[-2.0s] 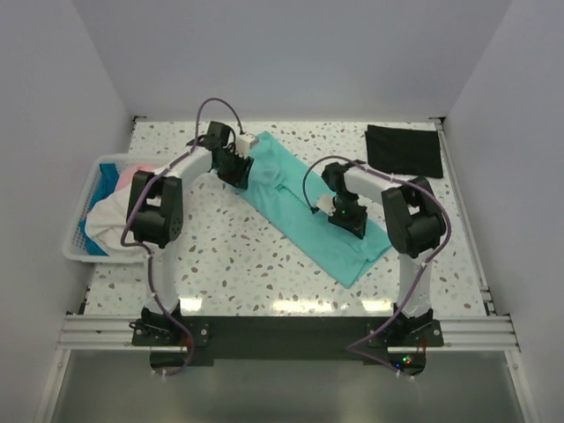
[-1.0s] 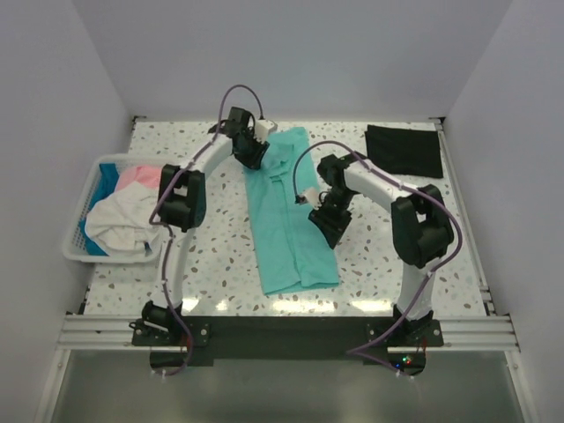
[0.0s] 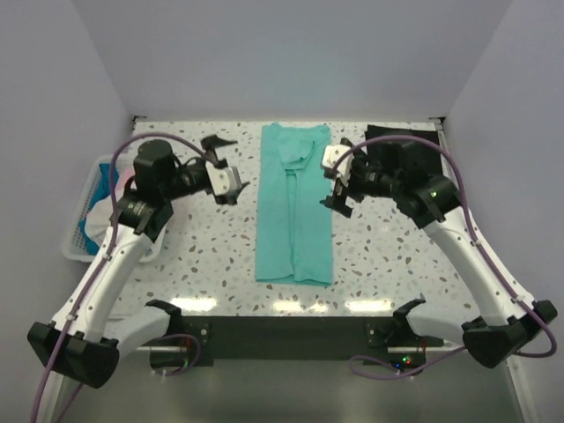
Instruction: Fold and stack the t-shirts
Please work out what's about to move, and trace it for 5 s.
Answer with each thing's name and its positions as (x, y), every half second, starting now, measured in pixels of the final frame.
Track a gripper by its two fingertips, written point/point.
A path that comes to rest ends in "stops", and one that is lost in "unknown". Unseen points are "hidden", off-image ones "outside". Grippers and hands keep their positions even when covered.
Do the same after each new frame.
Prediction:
teal t-shirt: (294, 205) (294, 205) (294, 205) (294, 205) (292, 199) (289, 193) (286, 188) (286, 184) (281, 181) stops
robot's left gripper: (238, 143)/(250, 181) (255, 267)/(251, 285) (263, 268)/(259, 281) (262, 276)/(262, 277) (261, 287)/(261, 287) (265, 228)/(265, 228) (262, 187)/(262, 187) (264, 175)/(264, 175) (257, 168)/(257, 172) (241, 171)/(251, 183) (243, 209)/(247, 210)
robot's right gripper: (320, 201)/(328, 164) (331, 285)/(326, 269) (327, 289)/(322, 277) (325, 282)/(324, 281) (328, 282)/(328, 282) (322, 232)/(322, 231) (315, 191)/(315, 191) (314, 190)/(314, 190) (314, 186)/(313, 173) (309, 182)/(315, 170) (298, 224)/(305, 219)

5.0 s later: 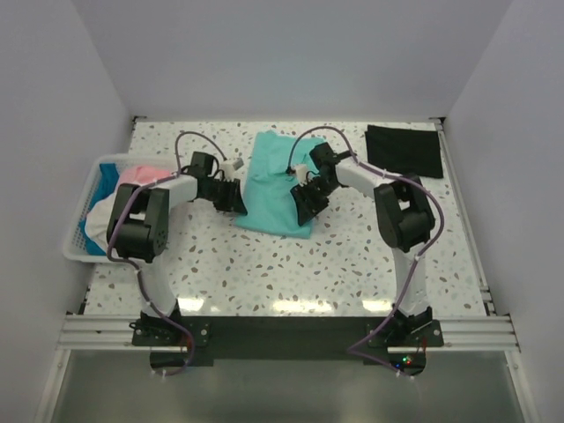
teal t-shirt: (280, 185) (281, 194) (281, 196) stops
robot's left gripper: (244, 213)/(247, 213) (241, 224)/(251, 228) (260, 238)/(266, 240) (251, 233)/(258, 238) (243, 233)/(244, 249) (246, 233)/(245, 246) (248, 175)/(257, 188) (248, 185)/(258, 195) (250, 190)/(257, 196) (252, 195)/(252, 195) (250, 190)/(250, 190)
robot's right gripper: (300, 224)/(307, 220) (312, 223)/(319, 218) (300, 246)/(305, 244) (310, 240)/(315, 237) (315, 253)/(316, 236) (312, 253)/(311, 238) (315, 205)/(328, 193) (312, 207)/(323, 203) (311, 204)/(317, 202) (309, 204)/(310, 203) (305, 203)/(305, 203)

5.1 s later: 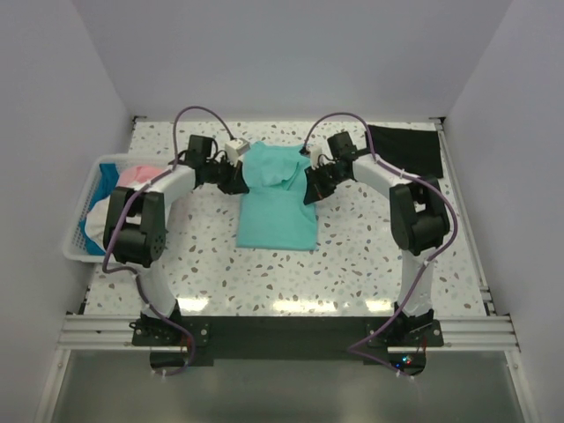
robot's left gripper: (249, 190)/(249, 190) (245, 196)/(245, 197) (247, 177)/(255, 182) (281, 189)/(285, 191) (302, 192)/(304, 194) (299, 198)/(301, 199) (298, 200)/(302, 201) (280, 160)/(287, 170) (239, 228)/(243, 238) (246, 240)/(248, 253) (249, 244)/(249, 249)
robot's right gripper: (305, 203)/(305, 202) (304, 204)/(304, 204) (299, 201)/(306, 198) (301, 188)/(314, 181) (314, 221)/(317, 221) (302, 239)/(305, 239) (305, 247)/(307, 248) (312, 214)/(317, 208) (314, 236)/(316, 227) (313, 241)/(314, 231) (317, 249)/(317, 237)

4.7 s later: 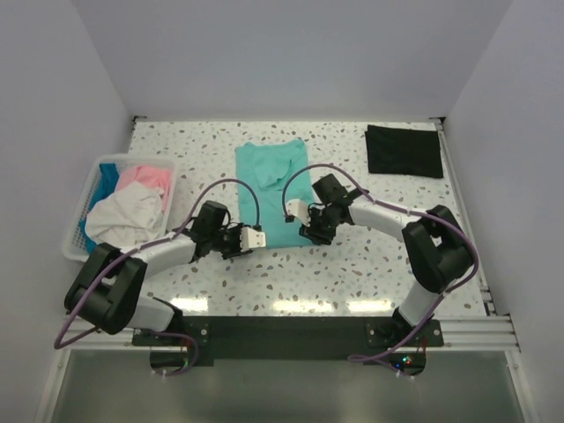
teal t-shirt: (276, 196) (276, 196) (276, 196) (281, 198) (287, 218) (292, 232) (296, 232) (292, 248) (291, 255) stops
robot's left gripper: (248, 243)/(248, 251) (250, 244)/(250, 248) (250, 246)/(250, 247) (249, 234)/(249, 234) (247, 242)/(247, 242) (260, 202)/(260, 203) (268, 205)/(268, 205) (253, 237)/(253, 238) (267, 221)/(267, 234) (281, 232)/(280, 243) (282, 241)/(282, 244)
robot's right gripper: (314, 243)/(315, 233) (315, 248)/(315, 235) (314, 238)/(314, 238) (316, 227)/(316, 227) (327, 240)/(327, 239) (331, 222)/(331, 222) (328, 222)/(328, 221) (324, 239)/(324, 231) (310, 205)/(312, 201) (292, 225)/(294, 223) (290, 225)/(292, 224)

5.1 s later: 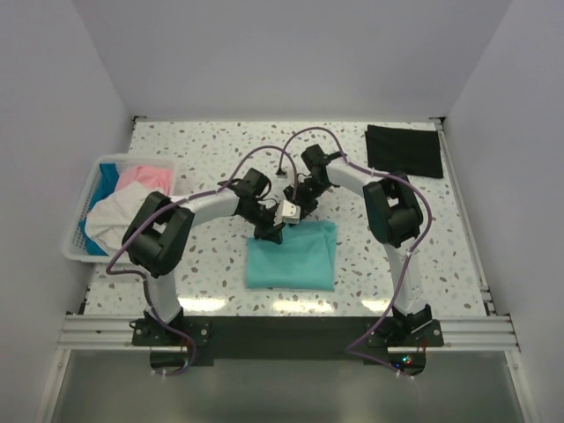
robot's left gripper: (282, 242)/(282, 242) (293, 230)/(293, 230) (295, 217)/(295, 217) (289, 216)/(289, 216) (285, 219)/(285, 219) (285, 219)/(285, 219) (285, 216)/(285, 216) (282, 226)/(282, 226) (283, 191)/(281, 205) (253, 202)/(259, 216) (250, 215)/(257, 223)
robot's right gripper: (290, 225)/(292, 224) (286, 228)/(288, 226) (286, 229)/(287, 228) (285, 231)/(287, 229) (283, 221)/(286, 218) (285, 226)/(286, 224) (285, 230)/(286, 230) (286, 224)/(289, 222) (310, 189)/(319, 181) (307, 209)/(316, 201) (314, 222)/(318, 217)

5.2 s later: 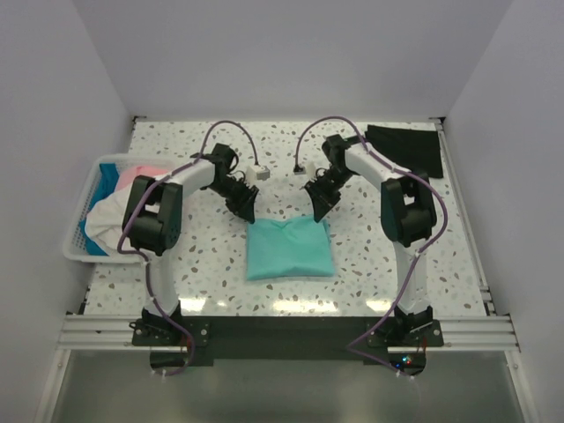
teal t-shirt: (289, 249) (285, 245) (283, 241) (283, 237) (283, 237) (284, 240) (285, 232) stops
robot's left gripper: (252, 218)/(255, 221) (248, 215)/(248, 215) (248, 212)/(248, 212) (240, 195)/(247, 203) (264, 238)/(271, 242) (265, 252)/(273, 252) (265, 235)/(270, 235) (269, 260)/(275, 259) (263, 260)/(266, 257) (270, 204)/(274, 207) (262, 201)/(266, 199)
robot's right gripper: (316, 221)/(317, 220) (323, 222)/(323, 222) (321, 220)/(321, 220) (318, 212)/(330, 202) (296, 252)/(311, 243) (290, 264)/(305, 264) (292, 246)/(307, 248) (275, 257)/(287, 259) (301, 264)/(308, 268) (293, 203)/(299, 204) (299, 203)/(306, 209)

